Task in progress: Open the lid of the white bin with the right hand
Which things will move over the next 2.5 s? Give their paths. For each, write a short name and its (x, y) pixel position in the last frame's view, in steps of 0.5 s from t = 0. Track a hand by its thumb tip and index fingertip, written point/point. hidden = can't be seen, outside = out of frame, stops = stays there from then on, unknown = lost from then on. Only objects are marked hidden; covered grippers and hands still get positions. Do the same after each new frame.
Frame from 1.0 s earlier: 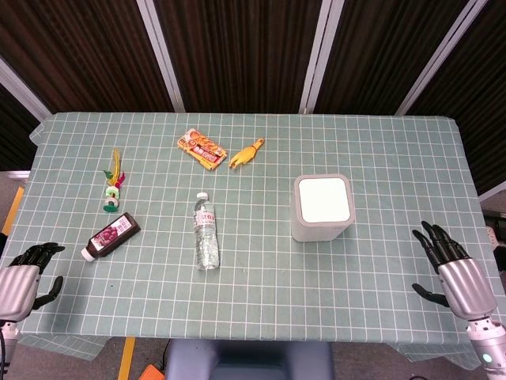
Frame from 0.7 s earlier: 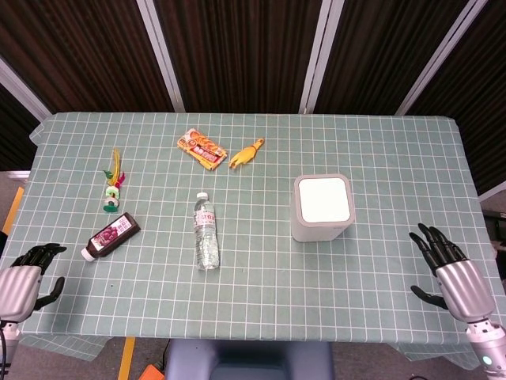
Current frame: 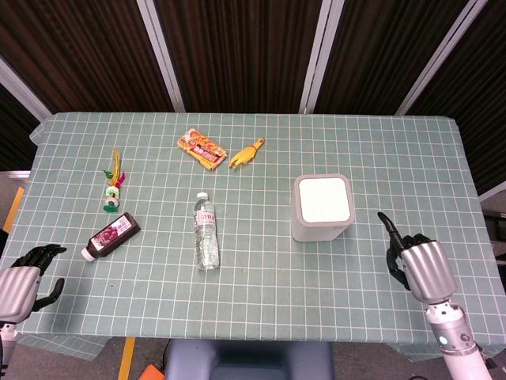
white bin with lid: (323, 207) (323, 207) (323, 207) (323, 206) (323, 204) (323, 196)
right robot hand: (390, 251)/(379, 214) (358, 244)/(343, 211) (349, 246)/(334, 215) (349, 246)/(333, 213) (349, 242)/(334, 209) (368, 230)/(359, 191)

